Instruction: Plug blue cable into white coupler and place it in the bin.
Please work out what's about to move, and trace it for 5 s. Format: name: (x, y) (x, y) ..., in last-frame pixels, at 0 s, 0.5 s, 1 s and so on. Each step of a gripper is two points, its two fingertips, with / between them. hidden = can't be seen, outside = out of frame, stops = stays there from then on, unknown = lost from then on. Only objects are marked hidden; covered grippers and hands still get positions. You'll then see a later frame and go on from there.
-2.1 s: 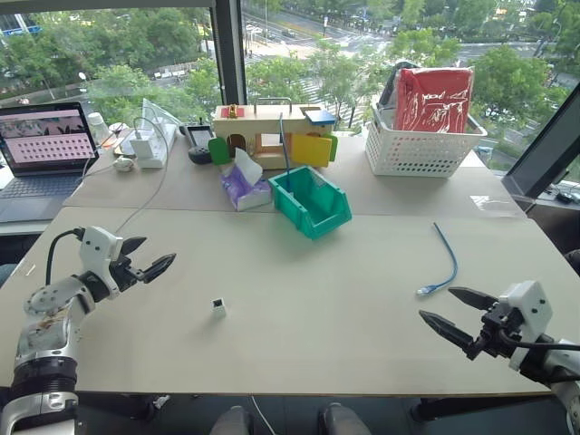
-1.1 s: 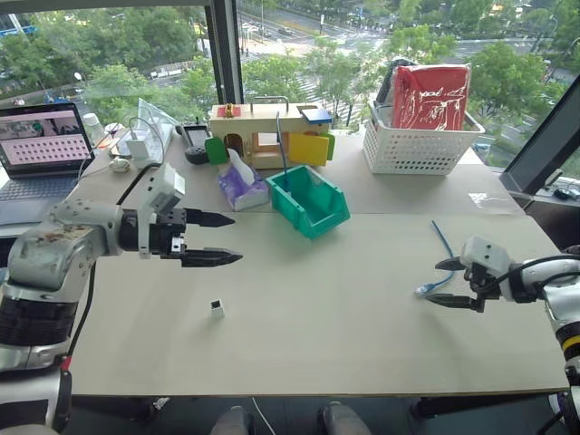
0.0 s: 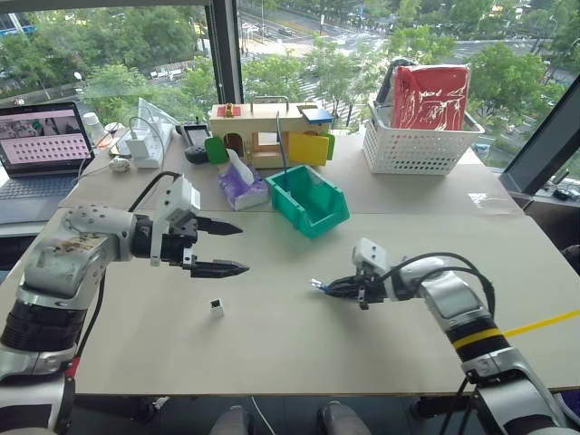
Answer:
blue ethernet cable: (357, 294) (346, 291) (347, 292) (347, 292) (350, 282) (363, 266) (373, 266) (374, 268) (378, 272) (385, 269) (403, 264)
left gripper: (243, 231)/(249, 268) (264, 249)/(266, 285) (286, 270)/(285, 304) (299, 271)/(298, 303) (301, 283)/(301, 287) (326, 278)/(326, 283) (338, 281)/(338, 287) (337, 284)/(337, 289) (341, 287)/(341, 292) (340, 276)/(345, 291) (325, 248)/(339, 277)
right gripper: (325, 288)/(324, 292) (338, 269)/(330, 283) (369, 250)/(353, 276) (371, 261)/(352, 285) (372, 261)/(352, 285) (348, 272)/(342, 275) (345, 270)/(344, 278) (342, 268)/(344, 279) (346, 269)/(348, 281) (355, 272)/(357, 281) (373, 268)/(373, 275)

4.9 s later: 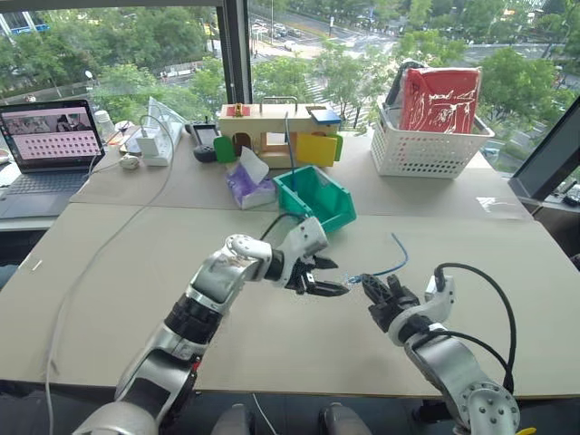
blue ethernet cable: (391, 266) (390, 263) (374, 261) (366, 262) (365, 264) (363, 266) (365, 263) (373, 258) (402, 250) (402, 246) (405, 245)
white coupler: hidden (219, 307) (219, 307) (219, 307) hidden hidden hidden (259, 279) (309, 281) (317, 282) (318, 282)
left gripper: (339, 266)/(349, 291) (281, 263)/(300, 288) (226, 281)/(251, 301) (201, 292)/(234, 306) (205, 298)/(240, 306) (208, 304)/(246, 305) (213, 304)/(224, 304) (260, 275)/(270, 281) (314, 277)/(317, 290) (318, 269)/(324, 295) (319, 266)/(330, 297)
right gripper: (362, 275)/(363, 281) (362, 268)/(363, 274) (348, 267)/(349, 273) (342, 267)/(343, 274) (340, 269)/(341, 275) (338, 271)/(339, 277) (340, 268)/(341, 275) (347, 263)/(347, 269) (369, 255)/(368, 261) stops

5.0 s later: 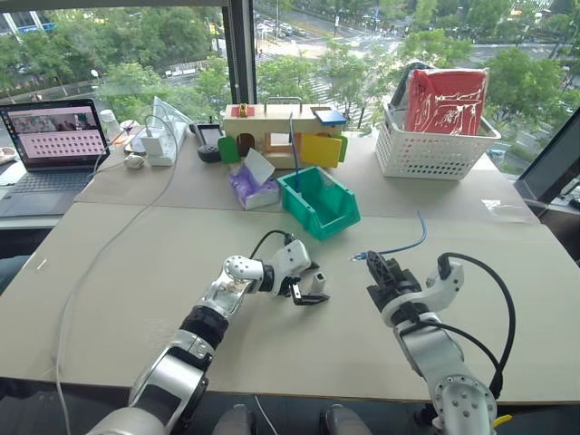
blue ethernet cable: (405, 245) (405, 244) (399, 239) (372, 238) (343, 230) (347, 234) (350, 237) (351, 235) (351, 234) (344, 230) (343, 229)
white coupler: (318, 282) (310, 282) (312, 282) (306, 276) (310, 276) (314, 280) (319, 285) stops
left gripper: (319, 266)/(330, 297) (301, 275)/(321, 300) (303, 271)/(316, 290) (304, 275)/(311, 284) (308, 275)/(314, 285) (312, 280)/(320, 289) (316, 285)/(325, 293) stops
right gripper: (368, 251)/(367, 258) (369, 250)/(368, 257) (363, 246)/(362, 252) (343, 256)/(342, 262) (321, 260)/(319, 266) (326, 263)/(324, 269) (332, 266)/(330, 273) stops

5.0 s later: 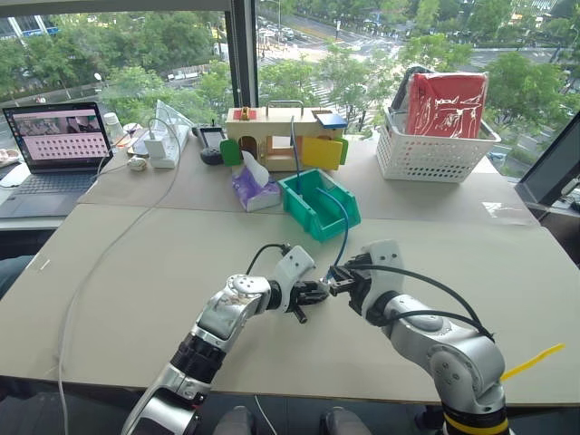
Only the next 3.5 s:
blue ethernet cable: (343, 229) (339, 227) (329, 226) (342, 230) (341, 232) (356, 239) (391, 151) (338, 154)
white coupler: (323, 286) (324, 285) (325, 286) (328, 289) (329, 291) (330, 291) (357, 203) (338, 208)
left gripper: (320, 285)/(329, 295) (320, 285)/(329, 295) (322, 285)/(330, 295) (324, 287)/(333, 298) (325, 288)/(334, 299) (326, 280)/(348, 306) (313, 272)/(336, 299) (277, 241)/(307, 262)
right gripper: (332, 266)/(330, 272) (330, 266)/(327, 271) (329, 267)/(325, 272) (335, 273)/(333, 278) (336, 275)/(333, 280) (346, 275)/(343, 279) (372, 184)/(369, 189) (353, 160)/(333, 165)

